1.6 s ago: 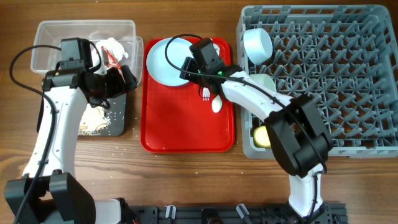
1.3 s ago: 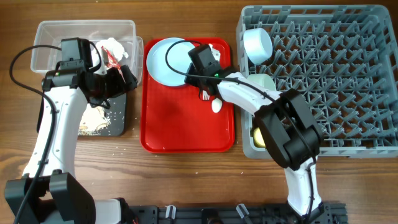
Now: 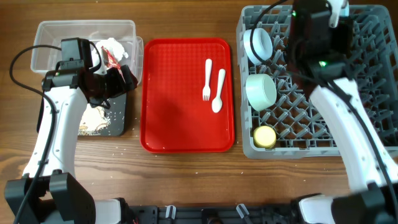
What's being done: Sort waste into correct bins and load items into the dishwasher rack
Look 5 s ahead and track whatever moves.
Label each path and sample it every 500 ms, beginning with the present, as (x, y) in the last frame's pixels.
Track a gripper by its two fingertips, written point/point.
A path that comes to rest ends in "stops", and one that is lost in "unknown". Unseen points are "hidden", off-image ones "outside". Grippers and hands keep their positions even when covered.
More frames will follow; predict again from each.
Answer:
light blue plate: (330, 30) (301, 41) (297, 45) stops
white plastic fork: (207, 80) (207, 80) (207, 80) (207, 80) (207, 80) (208, 81) (209, 83) hidden hidden hidden (292, 116)
robot's right gripper: (347, 19)/(347, 19) (316, 36)/(319, 35) (294, 34)/(327, 27) (202, 45)/(224, 43) (203, 78)/(216, 81) (207, 81)/(209, 82) (207, 85)/(209, 85) (211, 80)/(212, 81) (299, 90)/(299, 90) (296, 108)/(301, 108) (262, 71)/(295, 70)

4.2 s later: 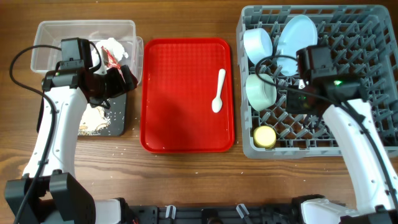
white plastic spoon: (219, 91) (219, 91) (219, 91) (219, 91) (219, 91) (215, 90) (210, 88) (207, 86) hidden hidden (289, 107)
robot's right gripper: (301, 103)/(302, 103) (290, 105)/(306, 104) (222, 60)/(252, 55) (199, 83)/(229, 84) (203, 99)/(223, 102) (206, 100)/(221, 103) (210, 99)/(215, 101) (208, 97)/(209, 97) (240, 72)/(240, 72) (295, 107)/(295, 107) (286, 109)/(304, 113)

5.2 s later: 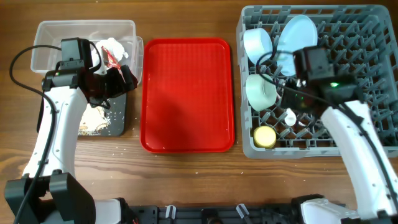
robot's left gripper: (110, 94)/(136, 81) (110, 94)/(136, 81) (110, 94)/(136, 81) (110, 94)/(136, 81) (110, 94)/(136, 81) (105, 83)/(133, 71) (104, 85)/(136, 86) (107, 110)/(140, 114) (111, 118)/(142, 120) stops
robot's right gripper: (287, 98)/(305, 102) (298, 84)/(339, 90) (303, 79)/(339, 86) (286, 111)/(315, 114) stops

